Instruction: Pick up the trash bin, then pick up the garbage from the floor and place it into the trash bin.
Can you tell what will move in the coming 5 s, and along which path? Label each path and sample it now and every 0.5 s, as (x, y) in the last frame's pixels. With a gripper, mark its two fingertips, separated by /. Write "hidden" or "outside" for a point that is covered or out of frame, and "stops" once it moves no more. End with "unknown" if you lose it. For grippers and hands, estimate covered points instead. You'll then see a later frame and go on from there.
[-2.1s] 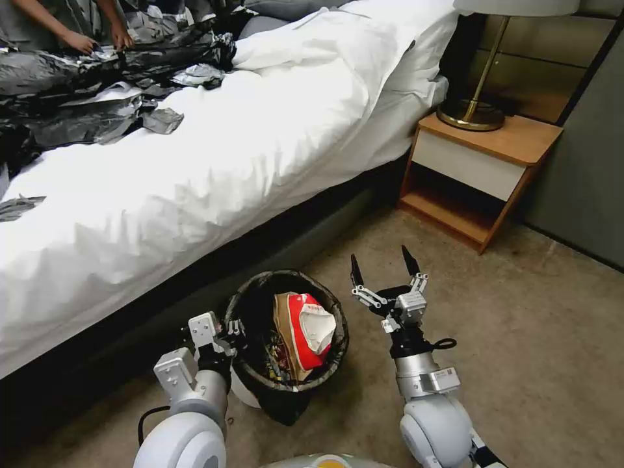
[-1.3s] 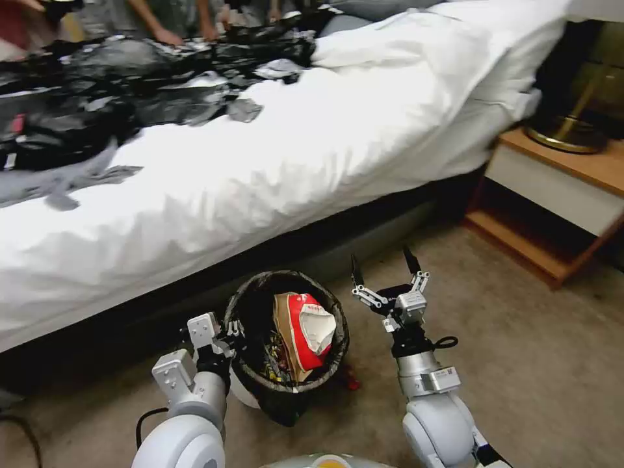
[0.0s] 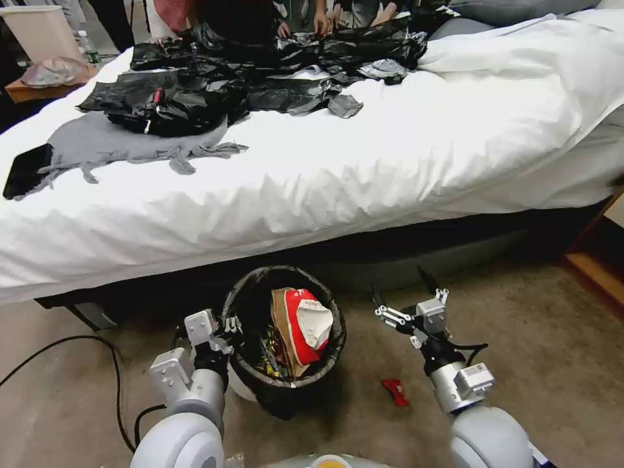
trash bin with black liner: (284, 339) (285, 336) (286, 339) (286, 341) (286, 341) (286, 342) (286, 343) (286, 345) (287, 345) (287, 346) (289, 353)
small red wrapper: (395, 392) (395, 392) (395, 392) (395, 392) (395, 392) (395, 392) (394, 390) (392, 388) (394, 382) (391, 352) (369, 280)
robot's left gripper: (210, 317)/(250, 301) (211, 314)/(251, 298) (213, 317)/(253, 302) (212, 317)/(252, 302) (213, 318)/(253, 303) (214, 319)/(254, 304) (215, 320)/(255, 305) (214, 321)/(254, 306) (214, 322)/(254, 306) (214, 320)/(254, 305) (217, 330)/(257, 315)
robot's right gripper: (419, 270)/(373, 283) (422, 328)/(380, 339) (426, 376)/(387, 390) (424, 372)/(388, 385) (418, 377)/(385, 390) (420, 386)/(388, 399) (416, 382)/(386, 395) (403, 388)/(391, 393) (396, 388)/(395, 388) (404, 371)/(404, 371) (385, 284)/(385, 284)

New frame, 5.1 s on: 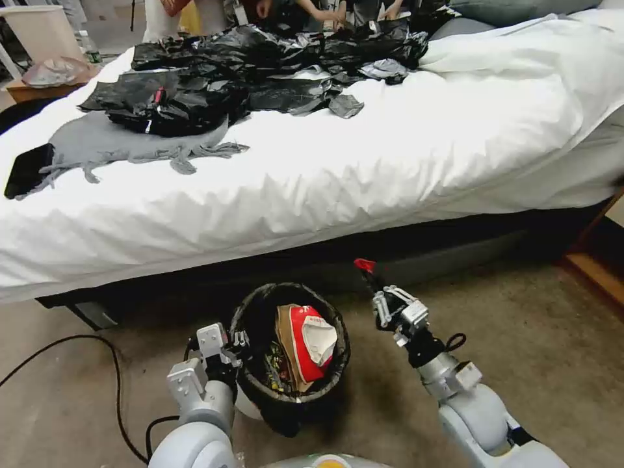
trash bin with black liner: (290, 355) (293, 359) (298, 362) (301, 364) (301, 364) (299, 362) (295, 359) (293, 356) (292, 355) (288, 355) (287, 349)
small red wrapper: (365, 266) (308, 317) (283, 340) hidden hidden hidden hidden hidden hidden hidden hidden
robot's left gripper: (217, 331)/(257, 316) (222, 332)/(262, 319) (226, 334)/(266, 320) (228, 334)/(268, 321) (229, 335)/(269, 322) (226, 334)/(267, 320) (223, 331)/(263, 317) (221, 329)/(261, 315) (219, 328)/(260, 314) (214, 329)/(256, 314) (217, 324)/(257, 309)
robot's right gripper: (364, 268)/(364, 268) (292, 345)/(292, 345) (286, 341)/(285, 342) (287, 327)/(278, 339) (301, 323)/(274, 361) (316, 278)/(274, 323) (412, 254)/(359, 267) (418, 279)/(367, 290) (418, 272)/(367, 284) stops

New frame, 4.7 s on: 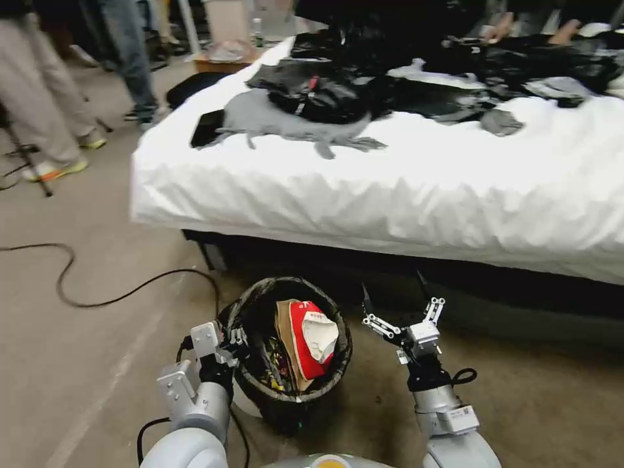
trash bin with black liner: (287, 352) (287, 348) (286, 343) (285, 340) (284, 339) (285, 340) (285, 340) (293, 345) (307, 353) (311, 351) (305, 339)
robot's left gripper: (214, 327)/(256, 312) (217, 322)/(258, 307) (216, 321)/(256, 305) (212, 318)/(253, 302) (211, 318)/(251, 301) (212, 319)/(252, 302) (212, 320)/(252, 303) (220, 322)/(259, 306) (245, 335)/(278, 315) (250, 339)/(278, 318) (246, 331)/(272, 311)
robot's right gripper: (415, 271)/(364, 284) (418, 271)/(368, 284) (411, 270)/(361, 285) (409, 272)/(360, 288) (410, 270)/(361, 285) (409, 271)/(359, 287) (406, 272)/(357, 288) (406, 271)/(356, 287) (404, 272)/(355, 288) stops

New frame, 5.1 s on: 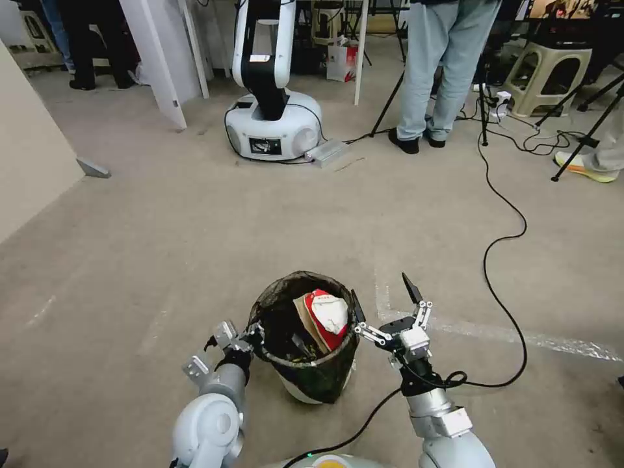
trash bin with black liner: (304, 336) (306, 334) (306, 335) (307, 329) (305, 336) (304, 340) (305, 340) (302, 338) (298, 335) (293, 332) (262, 337)
robot's left gripper: (247, 331)/(272, 311) (248, 330)/(274, 311) (247, 319)/(277, 300) (246, 310)/(277, 292) (244, 326)/(275, 308) (246, 326)/(277, 310) (246, 325)/(277, 308) (246, 325)/(277, 309) (246, 325)/(277, 309) (246, 300)/(279, 284) (247, 302)/(278, 284)

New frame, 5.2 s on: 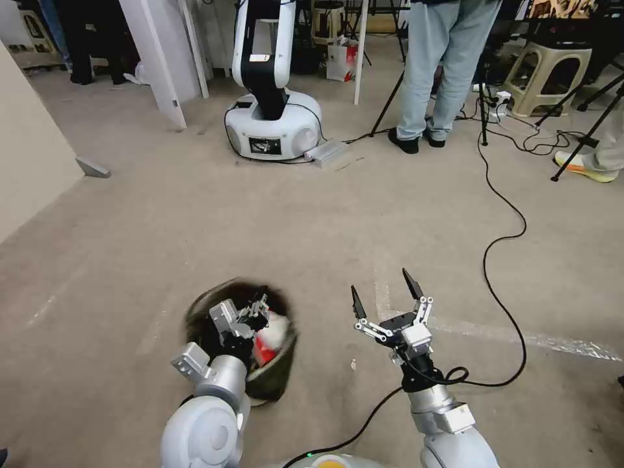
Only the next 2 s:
robot's left gripper: (247, 301)/(278, 283) (247, 297)/(278, 279) (223, 281)/(265, 270) (172, 278)/(230, 277) (179, 285)/(235, 284)
robot's right gripper: (402, 271)/(354, 288) (402, 272)/(353, 289) (413, 268)/(363, 280) (462, 259)/(405, 260) (462, 263)/(405, 263)

